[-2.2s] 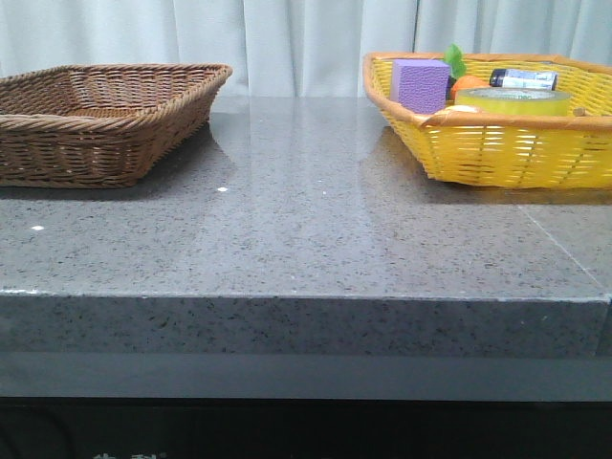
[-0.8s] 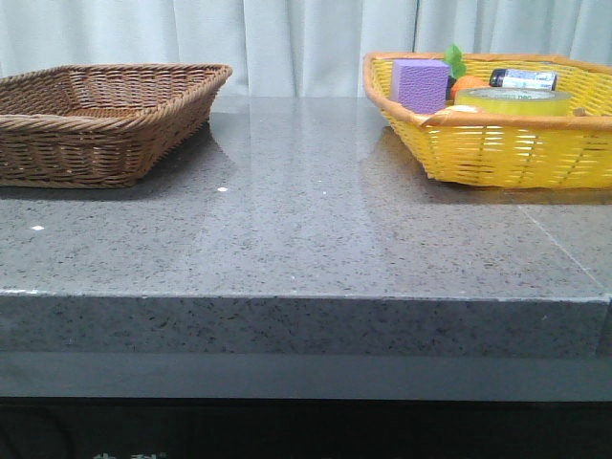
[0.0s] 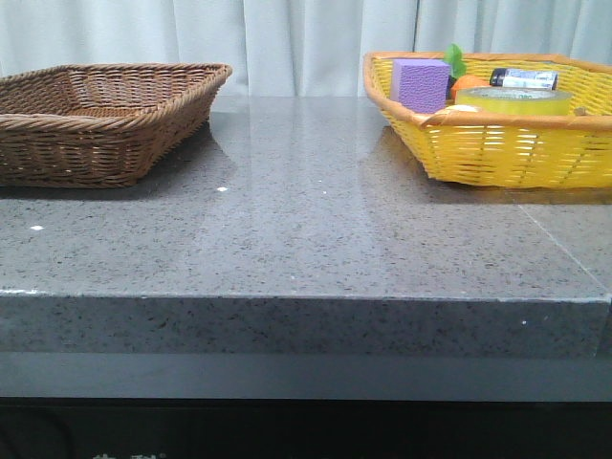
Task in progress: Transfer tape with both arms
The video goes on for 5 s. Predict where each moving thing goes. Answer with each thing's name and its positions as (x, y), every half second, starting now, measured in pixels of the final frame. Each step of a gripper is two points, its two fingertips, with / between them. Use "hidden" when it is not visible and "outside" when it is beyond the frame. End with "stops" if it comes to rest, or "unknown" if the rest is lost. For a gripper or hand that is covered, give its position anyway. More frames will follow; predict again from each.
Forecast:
yellow tape roll: (514, 120) (514, 120) (514, 120) (514, 120) (514, 120) (515, 108) (516, 88) (517, 77) hidden (278, 127) (255, 192)
robot's right gripper: outside outside outside outside (536, 40)/(595, 52) (527, 94)/(576, 103) (543, 98)/(562, 101) outside outside (302, 109)/(325, 110) (297, 138)/(322, 138)

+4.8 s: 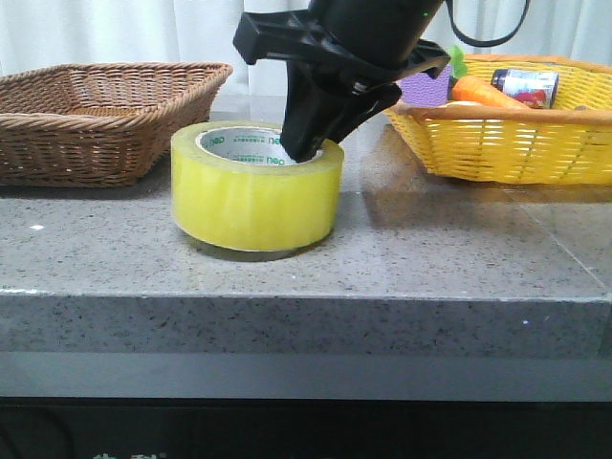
yellow tape roll: (256, 186) (253, 199) (253, 199) (253, 199) (253, 199) (253, 199) (253, 199) (253, 199) (253, 199) (265, 198) (285, 162)
robot's left gripper: outside outside outside outside outside outside outside (110, 143)/(181, 135) (165, 187)/(233, 180) (193, 181)/(216, 178) (220, 148)/(239, 145)
robot's right gripper: (297, 140)/(320, 141) (286, 129)/(325, 129) outside outside outside stops

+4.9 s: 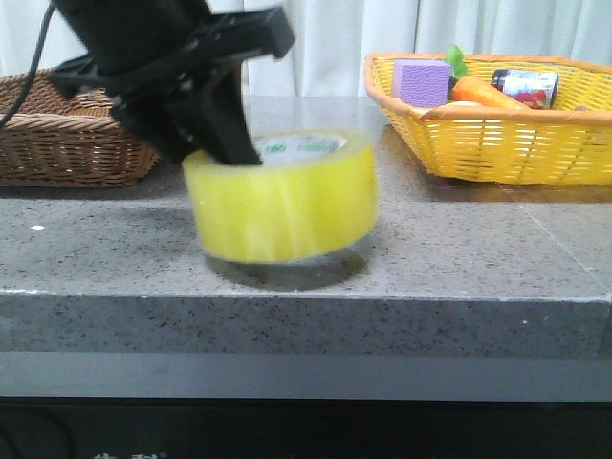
yellow tape roll: (281, 196) (237, 73) (123, 56) (87, 81) (86, 109) (86, 116) stops
robot's left gripper: (211, 170)/(230, 168) outside (20, 4)/(37, 2) (32, 84)/(49, 83) (26, 77)/(62, 74) outside outside outside stops

